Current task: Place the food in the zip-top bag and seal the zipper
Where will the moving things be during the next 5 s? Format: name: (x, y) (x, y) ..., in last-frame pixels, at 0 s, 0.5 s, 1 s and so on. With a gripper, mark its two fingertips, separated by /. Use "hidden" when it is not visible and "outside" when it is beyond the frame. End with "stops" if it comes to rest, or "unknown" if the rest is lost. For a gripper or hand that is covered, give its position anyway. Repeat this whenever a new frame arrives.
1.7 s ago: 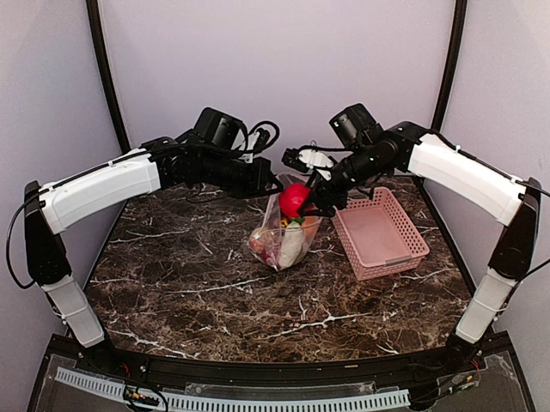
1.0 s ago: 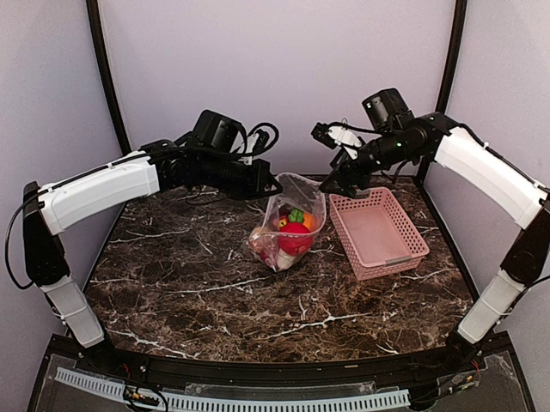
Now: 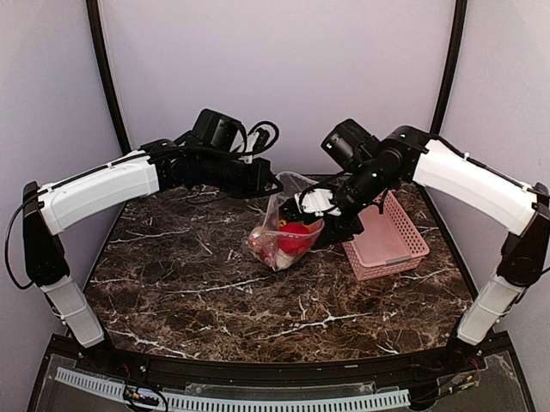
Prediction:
clear zip-top bag: (287, 222) (283, 220) (279, 219) (276, 220) (273, 220) (272, 220) (272, 223) (273, 223) (276, 221) (277, 224) (277, 227)
bright red tomato: (294, 238) (287, 230) (281, 224) (289, 222) (297, 220) (299, 220) (300, 222) (300, 222) (301, 219) (299, 227) (296, 234)
orange fruit: (305, 225) (304, 225) (303, 226) (301, 230) (298, 234) (297, 237) (297, 239) (297, 239) (298, 238) (293, 245) (289, 252)
white radish with green leaves: (289, 244) (284, 243) (280, 242) (276, 239) (272, 237) (271, 238) (271, 241) (271, 241) (271, 240) (266, 243) (261, 246)
white vegetable with green leaves: (285, 241) (282, 246) (278, 249) (276, 250) (273, 251) (271, 253) (271, 256) (272, 257) (273, 255) (267, 260) (261, 264)
yellow-orange potato: (260, 239) (258, 242) (256, 245) (255, 245) (253, 246) (252, 248) (251, 251) (250, 252) (251, 252) (244, 255) (238, 258)
red apple: (269, 252) (266, 251) (262, 249) (257, 245) (253, 243) (251, 246) (252, 248) (252, 249) (253, 247) (246, 251) (239, 254)
dark red apple: (282, 227) (278, 229) (275, 230) (273, 228) (272, 227) (271, 229) (271, 230) (271, 231) (271, 229) (266, 233) (262, 237)
robot's left gripper: (282, 189)/(282, 189) (273, 185)/(280, 185) (201, 170)/(220, 175) (214, 212)/(230, 221) (220, 207)/(241, 224) (229, 207)/(245, 222) (228, 203)/(240, 214) (237, 204)/(243, 210) (241, 204)/(242, 206) (238, 194)/(239, 195) (234, 199)/(235, 200)
robot's right gripper: (315, 247)/(307, 224) (301, 228)/(301, 228) (290, 211)/(289, 210) (282, 209)/(282, 208) (279, 210)/(279, 209) (277, 208)/(277, 208) (277, 211)/(277, 210) (277, 211)/(277, 211) (280, 210)/(279, 200) (258, 181)/(258, 161) (237, 207)/(236, 193)

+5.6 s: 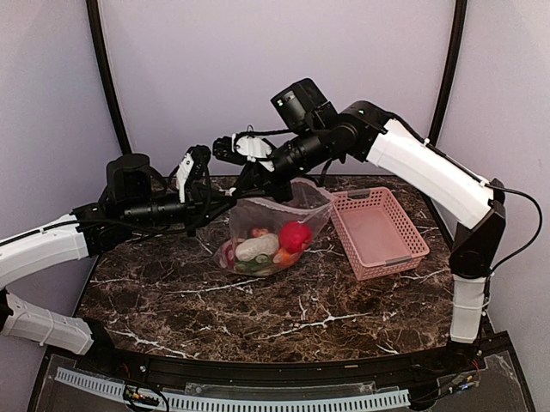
clear zip-top bag: (275, 227) (274, 229) (274, 230) (272, 232) (268, 231) (264, 231) stops
robot's left gripper: (234, 200)/(235, 202) (235, 200)/(238, 204) (232, 202)/(232, 202) (229, 203)/(229, 203) (223, 201)/(223, 201) (220, 199)/(220, 199) (219, 199)/(219, 199) (216, 200)/(216, 200) stops
robot's right gripper: (235, 196)/(235, 193) (235, 199)/(235, 196) (234, 199)/(234, 195) (239, 199)/(239, 196) (253, 196)/(253, 193) (263, 194)/(263, 191) (276, 193)/(276, 190) (287, 191)/(287, 188) (298, 193)/(299, 190) (305, 192)/(305, 189) (309, 194)/(310, 192)

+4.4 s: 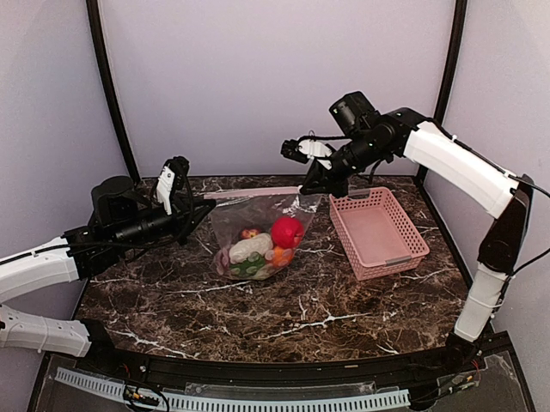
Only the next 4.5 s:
clear zip-top bag: (261, 230) (261, 231) (261, 231) (267, 213) (270, 187) (261, 201) (257, 241) (257, 246) stops
bright red tomato: (287, 232) (287, 233) (287, 233) (291, 212) (291, 187) (280, 210) (281, 250) (281, 255) stops
orange fruit: (279, 255) (279, 256) (279, 256) (287, 239) (287, 212) (275, 216) (276, 225) stops
white radish with green leaves: (252, 247) (251, 248) (251, 248) (260, 226) (262, 198) (249, 212) (249, 246) stops
white vegetable with green leaves: (253, 266) (253, 267) (253, 267) (263, 248) (268, 221) (257, 221) (264, 213) stops
yellow-orange potato: (233, 264) (233, 264) (233, 264) (240, 255) (245, 231) (242, 218) (237, 212) stops
red apple: (232, 257) (231, 257) (231, 257) (242, 244) (246, 217) (239, 209) (233, 230) stops
dark red apple: (250, 238) (250, 238) (250, 238) (261, 232) (264, 208) (255, 207) (254, 222) stops
robot's left gripper: (213, 202)/(213, 202) (213, 203)/(213, 203) (212, 203)/(212, 203) (222, 183)/(222, 183) (233, 143)/(233, 143) (227, 179)/(227, 179) (190, 189)/(206, 204) (147, 179)/(180, 184) (141, 199)/(174, 206) (127, 192)/(161, 195)
robot's right gripper: (305, 191)/(305, 189) (308, 194)/(309, 192) (313, 194)/(314, 191) (314, 175)/(315, 173) (309, 143)/(310, 140) (304, 191)/(304, 188) (306, 221)/(306, 201) (392, 160)/(411, 151) (406, 179)/(430, 178) (405, 177)/(430, 175)

